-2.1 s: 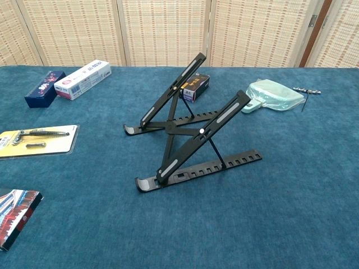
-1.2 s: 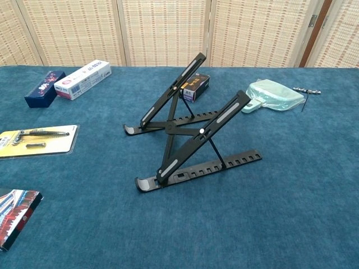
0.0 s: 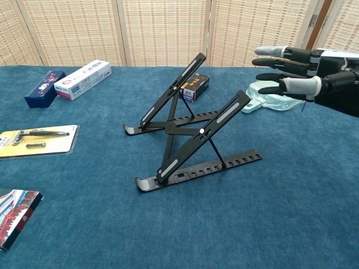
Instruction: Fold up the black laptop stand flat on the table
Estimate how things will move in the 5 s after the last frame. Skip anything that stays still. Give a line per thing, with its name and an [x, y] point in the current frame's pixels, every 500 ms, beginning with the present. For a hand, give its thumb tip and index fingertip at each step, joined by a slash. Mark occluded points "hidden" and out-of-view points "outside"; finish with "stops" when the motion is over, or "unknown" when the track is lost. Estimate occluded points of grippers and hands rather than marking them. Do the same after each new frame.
black folding laptop stand: [188, 134] [188, 134] [183, 133] [176, 134] [170, 136] [170, 140] stops
right robot hand: [281, 85]/[256, 51] [248, 81]/[224, 55] [222, 73]/[192, 45] [181, 72]/[153, 39] [143, 83]/[122, 46] [144, 78]/[126, 44] [176, 92]/[156, 55] [207, 123]/[181, 75] [200, 157]/[178, 99] [187, 167]/[172, 114] [175, 180]/[163, 129]

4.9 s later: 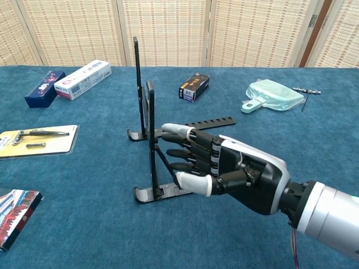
right robot hand: [176, 178]/[164, 128] [168, 189]/[157, 138] [169, 200]/[157, 149] [169, 220]/[155, 164] [179, 205]/[165, 150] [189, 160]/[177, 116] [180, 118]/[175, 88] [161, 121]/[159, 95] [146, 127]/[145, 101] [138, 131]/[137, 104] [150, 113]/[142, 78]

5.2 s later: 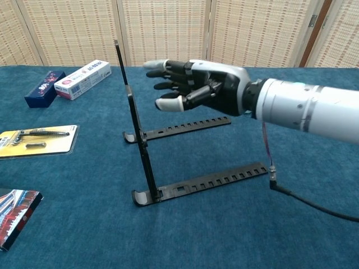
black folding laptop stand: [165, 145] [165, 145] [165, 145] [165, 145] [165, 145] [169, 144] [178, 142] [185, 150] [190, 155] stops
left robot hand: outside [1, 163]/[46, 97] [0, 162]/[38, 96] [0, 160]/[28, 94] [0, 158]/[23, 92] [0, 159]/[25, 92] [0, 160]/[34, 94] [5, 158]/[45, 92] [5, 155]/[45, 89] [0, 153]/[25, 87] [0, 155]/[10, 89]
right robot hand: [157, 104]/[145, 66] [192, 63]/[168, 11] [192, 102]/[130, 29] [180, 141]/[92, 61] [170, 151]/[80, 82] [187, 158]/[92, 91] [232, 126]/[144, 53] [253, 120]/[176, 52] [244, 121]/[184, 68] [196, 125]/[157, 92] [167, 133]/[138, 107]

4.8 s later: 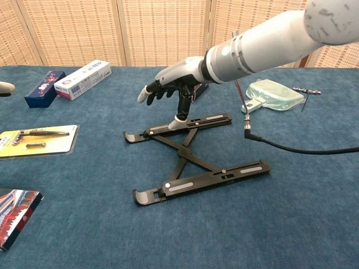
black folding laptop stand: [190, 155] [190, 155] [190, 156] [191, 166] [191, 166] [191, 166] [191, 166] [191, 165] [187, 158] [182, 152] [182, 152]
left robot hand: [0, 154]/[13, 88] [0, 155]/[6, 90] [0, 154]/[2, 89] [0, 155]/[1, 89] [0, 158]/[9, 92] [0, 160]/[13, 94] [0, 161]/[11, 95] [0, 161]/[11, 95] [0, 161]/[9, 95] [0, 158]/[2, 92] outside
right robot hand: [171, 127]/[140, 100] [161, 141]/[134, 116] [158, 153]/[129, 128] [156, 174]/[118, 147] [214, 169]/[156, 128] [259, 179]/[200, 134] [265, 182]/[213, 138] [262, 175]/[214, 131] [255, 159]/[213, 116] [236, 140]/[200, 99] [191, 137]/[154, 99]

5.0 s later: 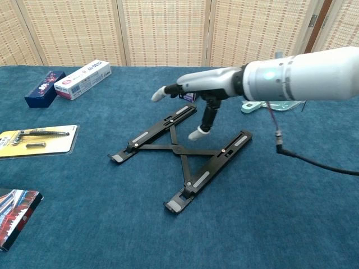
black folding laptop stand: [182, 152] [182, 152] [182, 152] [189, 157] [203, 167] [205, 167] [205, 167] [205, 167] [205, 167] [195, 166] [179, 167]
left robot hand: outside outside outside outside outside [12, 135]/[50, 73] [64, 129]/[99, 74] [90, 126]/[116, 77] [100, 129]/[122, 82] [100, 134]/[118, 90] [100, 141]/[118, 96]
right robot hand: [191, 137]/[154, 99] [151, 152]/[115, 118] [150, 163]/[114, 132] [154, 173]/[113, 141] [183, 179]/[131, 145] [237, 154]/[179, 113] [278, 160]/[222, 116] [281, 161]/[233, 117] [270, 157]/[228, 114] [251, 151]/[213, 112] [234, 150]/[198, 110]

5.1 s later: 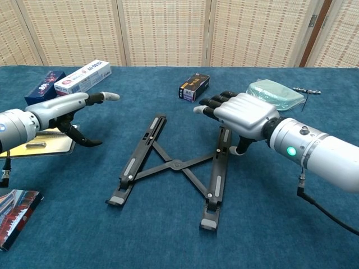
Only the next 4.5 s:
black folding laptop stand: [176, 167] [168, 168] [163, 169] [160, 169] [158, 170] [155, 171] [155, 174] [154, 177] [152, 180] [149, 183]
left robot hand: [100, 142]/[118, 98] [105, 148]/[121, 103] [106, 154]/[121, 108] [99, 156]/[115, 110] [94, 163]/[112, 116] [103, 165]/[121, 117] [107, 167]/[125, 120] [110, 172]/[130, 126] [115, 176]/[138, 130] [117, 178]/[143, 131]
right robot hand: [231, 150]/[195, 110] [223, 150]/[188, 108] [217, 149]/[183, 108] [215, 150]/[180, 109] [213, 150]/[178, 108] [210, 151]/[175, 109] [207, 151]/[173, 109] [201, 153]/[165, 110] [191, 155]/[153, 112] [184, 155]/[145, 111]

